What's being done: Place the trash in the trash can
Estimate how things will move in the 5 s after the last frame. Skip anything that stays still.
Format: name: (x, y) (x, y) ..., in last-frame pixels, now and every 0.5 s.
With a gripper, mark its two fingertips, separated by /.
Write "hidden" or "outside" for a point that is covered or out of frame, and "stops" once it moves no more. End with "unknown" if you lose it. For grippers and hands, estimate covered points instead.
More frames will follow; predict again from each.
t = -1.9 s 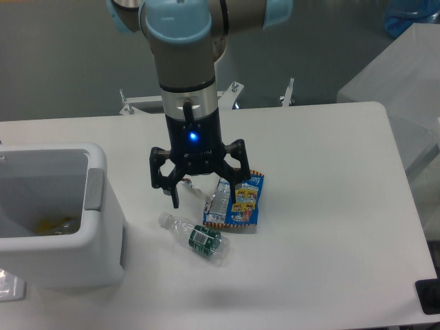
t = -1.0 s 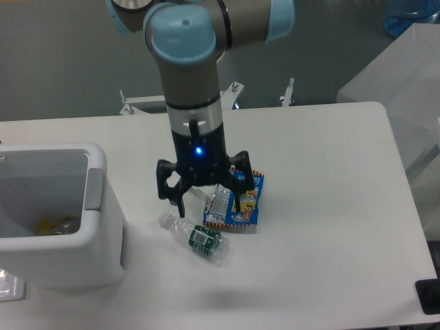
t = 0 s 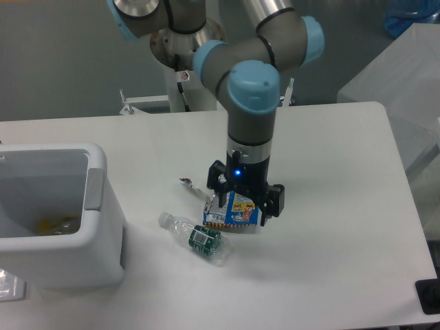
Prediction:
blue snack wrapper: (234, 201) (234, 201) (234, 201) (234, 201) (234, 201) (234, 201) (234, 201) (233, 201) (225, 203) (217, 205) (216, 209)
gripper: (262, 223)/(224, 206) (264, 225)/(235, 202) (269, 232)/(242, 207) (260, 234)/(236, 209) (257, 236)/(233, 210) (254, 234)/(230, 209) (253, 233)/(230, 208) (253, 231)/(232, 209) (249, 228)/(236, 215) (242, 223)/(239, 221) (242, 224)/(239, 222)

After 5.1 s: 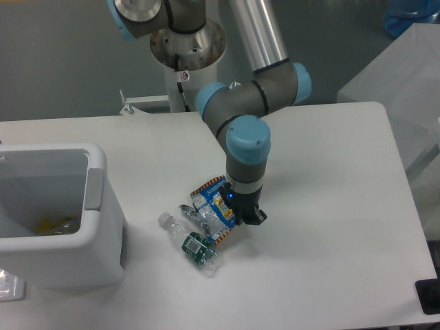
blue snack wrapper: (215, 210) (221, 228) (207, 221) (193, 214) (145, 194) (81, 173) (34, 162) (47, 188) (52, 217) (49, 218) (48, 219)
gripper: (242, 223)/(240, 221) (245, 220)/(242, 218) (263, 219)/(259, 217) (260, 199)/(254, 197) (200, 153)/(193, 151) (107, 136)/(101, 133) (50, 148)/(45, 144) (69, 168)/(38, 142) (116, 170)/(63, 148) (230, 183)/(188, 187) (240, 214)/(207, 230)

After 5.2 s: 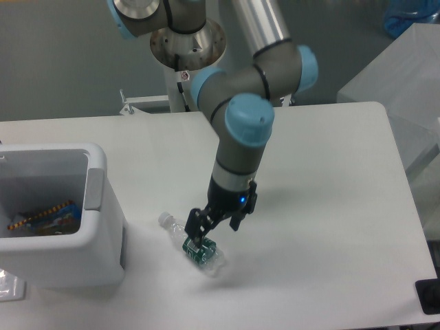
clear plastic bottle with green label: (192, 244) (192, 244) (192, 244) (192, 244) (192, 244) (193, 243) (194, 243) (195, 243) (200, 242) (217, 241) (221, 226)
gripper: (233, 228)/(199, 243) (232, 244)/(200, 261) (235, 251)/(204, 270) (226, 252)/(195, 271) (228, 250)/(197, 269) (219, 251)/(193, 267) (216, 252)/(193, 266) (216, 253)/(194, 266) (219, 255)/(197, 267) (235, 255)/(205, 265) (254, 242)/(214, 253)

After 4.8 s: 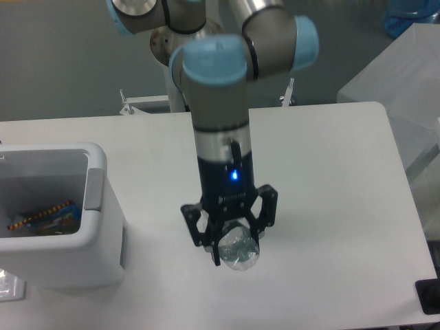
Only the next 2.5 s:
blue snack wrapper: (48, 219) (48, 219) (48, 219) (48, 219) (43, 219) (43, 210)
clear plastic bottle with green label: (232, 239) (200, 201) (107, 198) (33, 210) (69, 210) (70, 212)
gripper: (257, 251)/(221, 262) (227, 218)/(181, 225) (116, 219)/(64, 218) (49, 235)/outside (54, 227)/outside (90, 222)/(16, 213)

